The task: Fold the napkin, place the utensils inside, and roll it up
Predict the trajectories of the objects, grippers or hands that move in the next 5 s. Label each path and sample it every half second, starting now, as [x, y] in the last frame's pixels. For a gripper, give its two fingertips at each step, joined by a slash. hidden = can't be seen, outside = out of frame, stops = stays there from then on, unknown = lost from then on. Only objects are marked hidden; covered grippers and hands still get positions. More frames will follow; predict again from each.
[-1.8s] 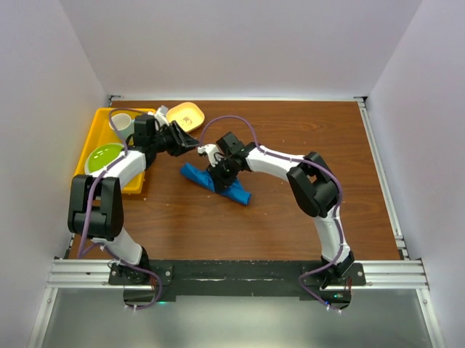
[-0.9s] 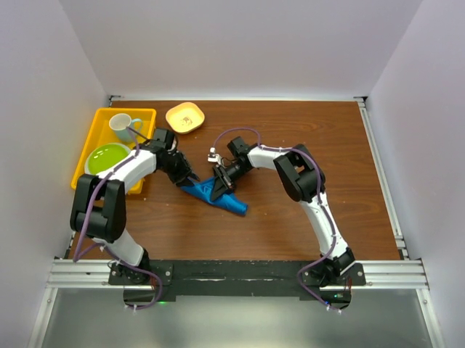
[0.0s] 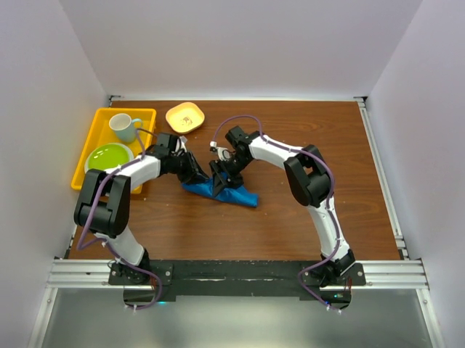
rolled blue napkin: [220, 192] [220, 191] [223, 191] [224, 190] [231, 185] [236, 176] [240, 173] [241, 173] [241, 173] [242, 171] [238, 173]
robot's left gripper: [205, 180]/[208, 178] [205, 178]/[208, 176] [213, 182]/[213, 182] [217, 182]/[217, 182] [218, 184]/[218, 184] [218, 180]/[222, 177] [219, 182]/[224, 177] [220, 178]/[225, 174] [226, 170]/[229, 168] [225, 169]/[228, 167] [205, 161]/[215, 154]
robot's right gripper: [214, 196]/[225, 195] [220, 194]/[224, 194] [219, 192]/[224, 195] [218, 190]/[225, 193] [223, 186]/[231, 188] [229, 177]/[237, 179] [232, 176]/[241, 175] [239, 161]/[249, 158] [249, 180]/[250, 180] [252, 181]/[258, 181] [230, 185]/[243, 167]

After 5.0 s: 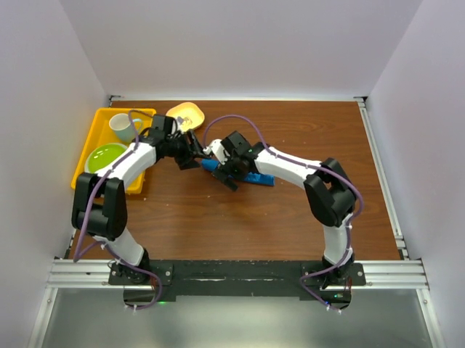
rolled blue napkin: [238, 173] [238, 173] [233, 173] [221, 186] [227, 187] [231, 188] [231, 187] [230, 186] [229, 186] [227, 181] [228, 182]
robot's left gripper: [199, 165]/[209, 157] [185, 171]/[194, 163] [186, 174]/[195, 166] [198, 180]/[203, 174] [212, 174]/[215, 171] [214, 173]/[216, 171] [214, 170]/[216, 168] [207, 165]/[212, 160] [194, 167]/[200, 160] [194, 176]/[201, 167] [218, 169]/[219, 168]
robot's right gripper: [231, 185]/[243, 167] [236, 181]/[245, 165] [231, 175]/[236, 171] [216, 190]/[221, 190] [220, 184]/[227, 189] [228, 180]/[241, 181] [247, 198]/[256, 197] [226, 193]/[242, 176] [224, 193]/[232, 178] [222, 185]/[225, 183] [222, 182]/[223, 184]

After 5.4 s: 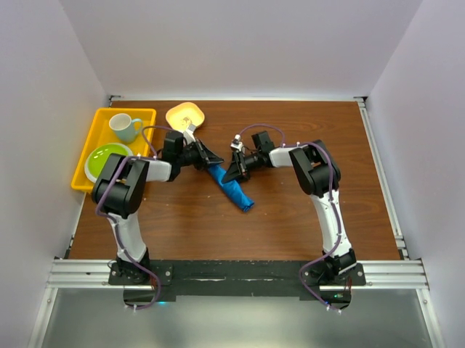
rolled blue napkin: [228, 183] [230, 185] [234, 182] [236, 181] [236, 181] [237, 179] [238, 176] [243, 180] [248, 179] [252, 176] [252, 175]
robot's left gripper: [223, 160]/[223, 160] [224, 163]/[224, 163] [225, 163]/[225, 163] [225, 163]/[225, 163] [227, 162]/[227, 162] [222, 161]/[222, 161] [215, 144]/[216, 143] [238, 160]/[239, 159] stops
robot's right gripper: [223, 182]/[225, 185] [225, 179]/[229, 184] [232, 175]/[245, 177] [222, 183]/[236, 166] [232, 187]/[242, 171] [232, 182]/[236, 177] [232, 179]/[236, 178] [236, 181]/[239, 184] [236, 176]/[243, 181] [252, 170]/[266, 171] [253, 175]/[256, 176]

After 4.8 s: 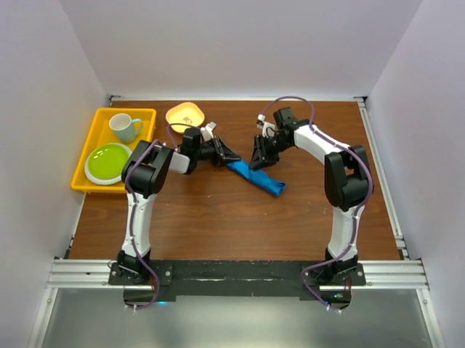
rolled blue napkin: [252, 176] [253, 175] [254, 174] [254, 174] [248, 176] [242, 179] [240, 182] [240, 186] stops
robot's left gripper: [240, 158]/[240, 158] [241, 157]/[241, 156] [241, 158]/[241, 157] [241, 158]/[241, 157] [240, 156]/[241, 154] [223, 134]/[225, 132] [233, 150]/[234, 149] [239, 159]/[240, 158] [241, 160]/[242, 159] [238, 159]/[238, 158] [237, 157]/[238, 155]
robot's right gripper: [250, 168]/[254, 169] [253, 176]/[262, 178] [238, 176]/[254, 161] [245, 179]/[256, 164] [246, 173]/[252, 167] [240, 174]/[241, 173] [228, 183]/[229, 184] [235, 182]/[236, 183] stops

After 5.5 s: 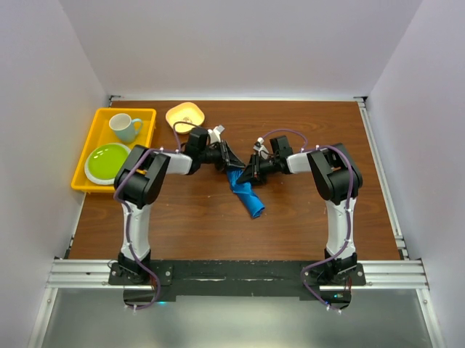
robot's left gripper: [244, 166]/[245, 166] [241, 170]/[241, 170] [241, 170]/[241, 170] [241, 169]/[241, 169] [242, 166]/[242, 166] [244, 158]/[244, 157] [224, 133]/[225, 133] [236, 154]/[236, 154] [236, 154]/[236, 154] [228, 139]/[231, 137] [196, 156]/[200, 154]
robot's right gripper: [237, 183]/[238, 184] [237, 181]/[241, 184] [246, 178]/[256, 180] [240, 183]/[243, 183] [243, 189]/[245, 190] [244, 189]/[247, 190] [245, 175]/[254, 174] [240, 194]/[243, 194] [241, 198]/[244, 198] [234, 179]/[252, 177] [229, 175]/[248, 167]

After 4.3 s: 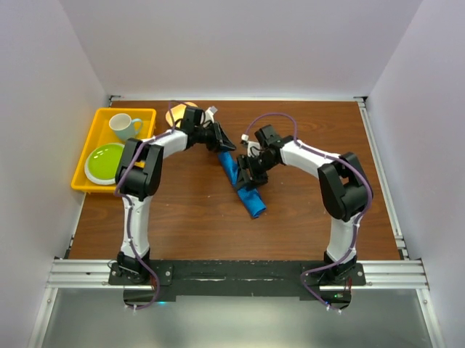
rolled blue napkin: [242, 185] [242, 185] [242, 185] [242, 185] [242, 186] [240, 190] [242, 195] [227, 232] [226, 241] stops
robot's left gripper: [234, 148]/[235, 147] [201, 141]/[205, 139] [196, 166]/[200, 164] [198, 165]/[201, 163] [199, 165]/[202, 163] [198, 168]/[202, 166] [192, 167]/[196, 165] [178, 162]/[183, 159] [178, 163]/[182, 160] [177, 162]/[181, 160] [172, 158]/[178, 155]
robot's right gripper: [235, 189]/[247, 189] [230, 167]/[250, 161] [229, 179]/[247, 170] [229, 186]/[247, 176] [228, 190]/[244, 179] [232, 187]/[242, 181] [234, 193]/[240, 187] [222, 236]/[224, 227] [222, 254]/[223, 234] [216, 250]/[218, 224] [226, 200]/[249, 180]

